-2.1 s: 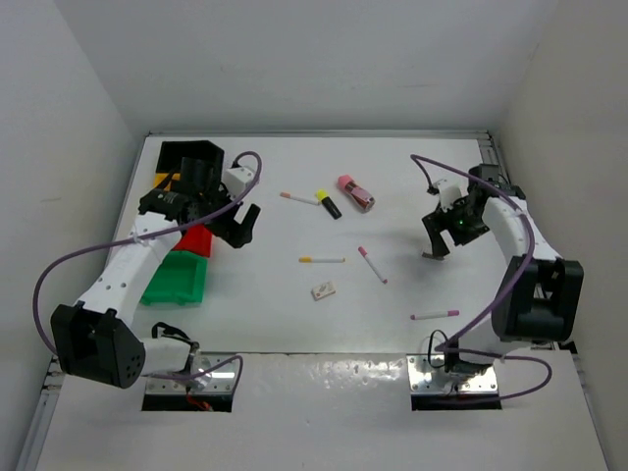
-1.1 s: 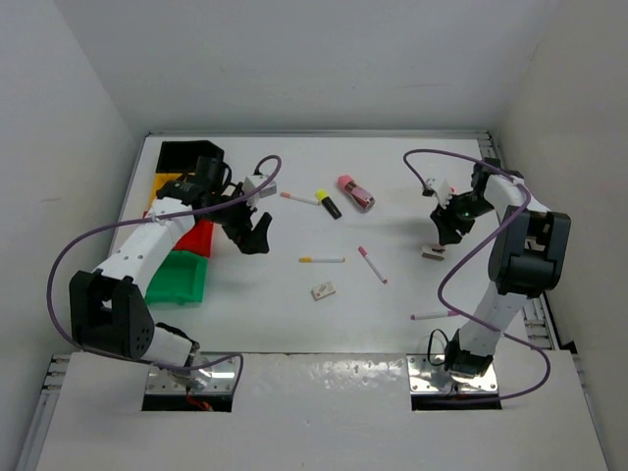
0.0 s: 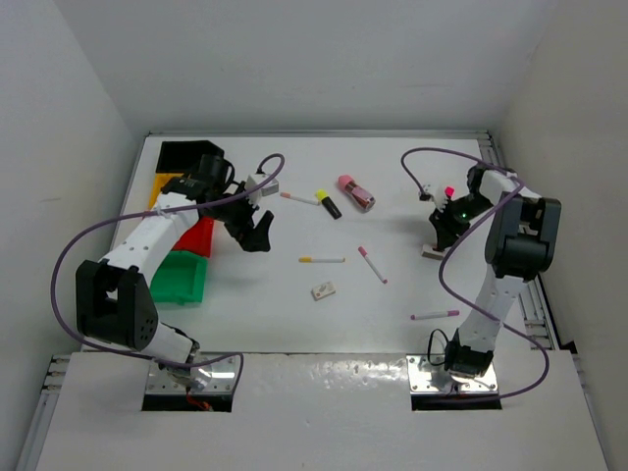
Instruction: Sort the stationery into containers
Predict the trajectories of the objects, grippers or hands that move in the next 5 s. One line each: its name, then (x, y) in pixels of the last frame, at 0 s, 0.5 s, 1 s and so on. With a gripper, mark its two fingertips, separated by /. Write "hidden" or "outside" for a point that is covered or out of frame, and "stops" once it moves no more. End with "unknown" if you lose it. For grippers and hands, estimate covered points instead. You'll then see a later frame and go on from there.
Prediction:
small white and brown eraser: (433, 252) (433, 252) (421, 251) (378, 227) hidden hidden hidden hidden (177, 128) (175, 149) (190, 163)
robot's left gripper: (255, 226)/(270, 248) (256, 227)/(270, 248) (260, 225)/(272, 245) (264, 212)/(281, 223) (282, 216)/(296, 223) (297, 222)/(310, 231) (306, 231)/(313, 235) (289, 221)/(294, 223) (181, 130)/(191, 131) (170, 150)/(179, 151) (165, 145)/(189, 146)
robot's right gripper: (439, 249)/(442, 240) (437, 253)/(440, 246) (429, 254)/(429, 252) (387, 222)/(388, 219) (341, 228)/(341, 224) (325, 236)/(324, 232) (317, 235)/(316, 231) (318, 232)/(317, 199) (354, 226)/(367, 196) (364, 228)/(380, 205) (363, 237)/(372, 225)

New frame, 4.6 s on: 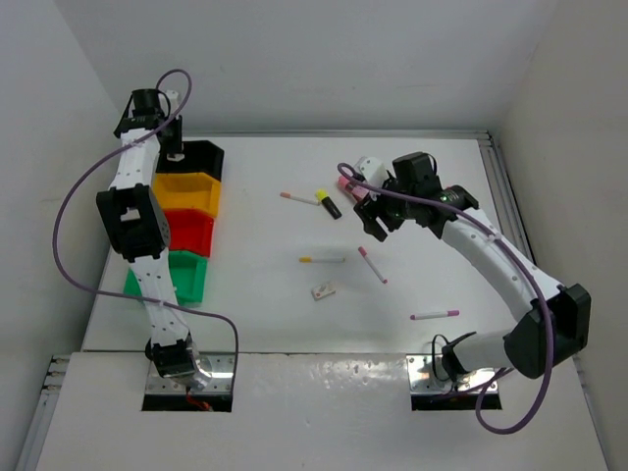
small white and brown eraser: (175, 155) (190, 163) hidden hidden hidden hidden hidden hidden hidden hidden hidden
white printed eraser: (323, 290) (323, 290) (323, 290) hidden hidden (317, 272) (282, 215) (255, 236) (249, 236) (246, 237) (244, 232)
robot's left gripper: (171, 150)/(179, 150) (165, 144)/(191, 144) (155, 148)/(183, 154) (179, 180)/(201, 190) (181, 184)/(203, 197) (190, 198)/(210, 216) (231, 231)/(237, 251) (239, 226)/(241, 242) (242, 226)/(244, 242) (249, 227)/(249, 246) (249, 231)/(249, 235)
robot's right gripper: (365, 229)/(381, 208) (359, 241)/(365, 231) (331, 286)/(330, 270) (330, 298)/(328, 284) (325, 295)/(323, 284) (321, 276)/(321, 272) (284, 221)/(285, 218) (257, 243)/(258, 240) (251, 243)/(251, 240) stops

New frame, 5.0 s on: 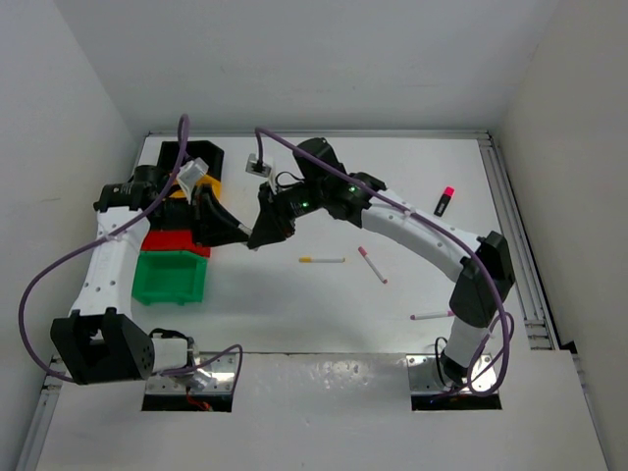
white printed eraser: (246, 235) (211, 176) (174, 146) (185, 150) (190, 163) (190, 165) (190, 165) (190, 165) (190, 165) (190, 165) hidden
black highlighter with yellow cap: hidden (329, 204) (329, 204) (329, 204) (329, 204) (329, 204) (329, 204) (329, 204) (328, 201) (319, 179) (267, 195)
robot's left gripper: (249, 231)/(249, 235) (224, 190)/(227, 192) (169, 139)/(173, 139) (174, 138)/(184, 139) (149, 112)/(181, 119) (158, 157)/(188, 170) (167, 177)/(199, 186) (175, 177)/(204, 182) (175, 175)/(204, 180) (206, 182)/(228, 187) (243, 184)/(259, 189)
robot's right gripper: (248, 244)/(248, 241) (290, 223)/(297, 208) (357, 232)/(370, 220) (380, 240)/(396, 233) (370, 216)/(388, 206) (364, 258)/(375, 248) (332, 211)/(346, 200) (328, 213)/(340, 204) (331, 213)/(336, 209) (324, 178)/(331, 173) (270, 202)/(276, 196)

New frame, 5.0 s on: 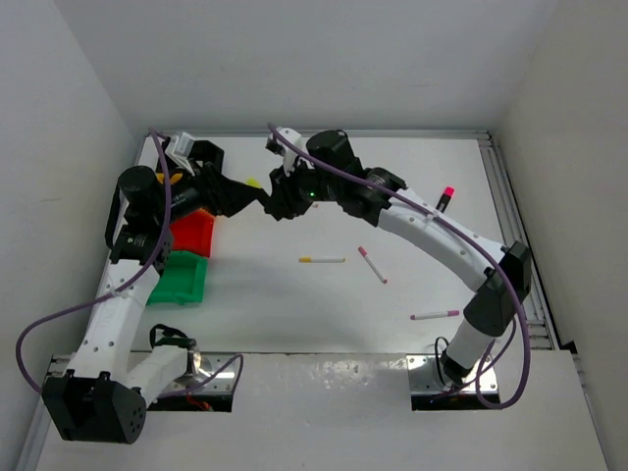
black highlighter with yellow cap: (263, 196) hidden hidden (180, 168) (181, 180) (187, 205) stops
black highlighter with pink cap: (444, 201) (444, 201) hidden hidden hidden (444, 201) (444, 201) (444, 201) (439, 199) (410, 189) (323, 178)
robot's left gripper: (244, 183)/(261, 188) (247, 186)/(260, 185) (243, 182)/(248, 182) (184, 155)/(189, 159) (186, 167)/(191, 173) (176, 153)/(197, 169) (172, 140)/(200, 152) (180, 150)/(206, 159) (183, 152)/(209, 160) (202, 155)/(224, 166) (247, 168)/(262, 173)
robot's right gripper: (267, 206)/(273, 200) (261, 205)/(266, 199) (258, 207)/(272, 192) (354, 209)/(371, 203) (408, 204)/(426, 207) (425, 196)/(445, 203) (436, 198)/(453, 206) (436, 203)/(450, 210) (440, 205)/(443, 206) (407, 179)/(412, 180) (323, 187)/(329, 185)

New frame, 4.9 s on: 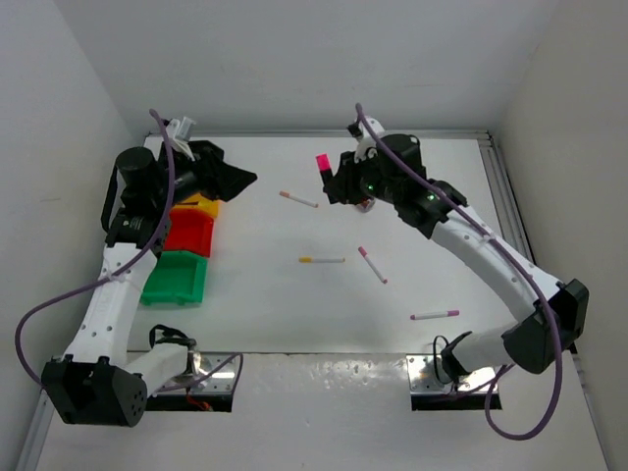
black highlighter with pink cap: (327, 178) (294, 180) (283, 183) (278, 186) (222, 177) (174, 175) (184, 194) (185, 195) (185, 194) (185, 194) hidden
white pen with pink cap: (373, 265) (373, 265) (373, 265) (373, 265) (373, 265) (373, 265) (373, 265) (373, 265) (373, 265) (364, 261) (292, 217)
robot's left gripper: (239, 168)/(256, 173) (266, 170)/(279, 169) (275, 181)/(287, 181) (281, 184)/(284, 184) (213, 149)/(218, 153) (177, 167)/(181, 172) (178, 177)/(189, 194) (154, 131)/(182, 149) (168, 169)/(196, 179) (205, 205)/(226, 211) (257, 215)/(268, 217)
robot's right gripper: (329, 185)/(334, 183) (295, 188)/(301, 185) (285, 192)/(291, 188) (277, 197)/(285, 192) (344, 190)/(367, 184) (385, 225)/(405, 224) (392, 246)/(406, 243) (370, 265)/(380, 259) (373, 271)/(380, 267) (365, 263)/(367, 262) (294, 222)/(295, 221)

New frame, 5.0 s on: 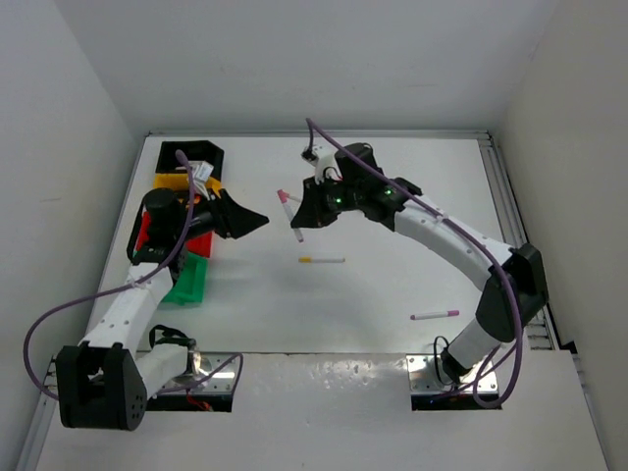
white pen with pink cap: (290, 216) (272, 226) (219, 205) (179, 251) (166, 282) (169, 287) stops
white pen with magenta cap: (435, 315) (435, 315) (435, 315) (435, 315) (435, 315) (435, 314) (429, 292) (421, 264) (416, 248) (415, 250) (382, 256)
robot's left gripper: (257, 215)/(268, 217) (274, 206)/(277, 207) (233, 176)/(236, 178) (187, 257)/(189, 261) (177, 260)/(183, 273) (179, 248)/(187, 263) (182, 245)/(190, 259) (186, 230)/(195, 248) (189, 228)/(198, 246) (189, 217)/(199, 236) (214, 213)/(224, 240)
robot's right gripper: (294, 222)/(295, 222) (274, 233)/(276, 232) (308, 223)/(322, 216) (390, 261)/(406, 252) (430, 305)/(440, 292) (438, 327)/(441, 313) (438, 317)/(439, 309) (425, 266)/(428, 245) (418, 255)/(417, 236) (418, 252)/(418, 249) (380, 260)/(381, 258)

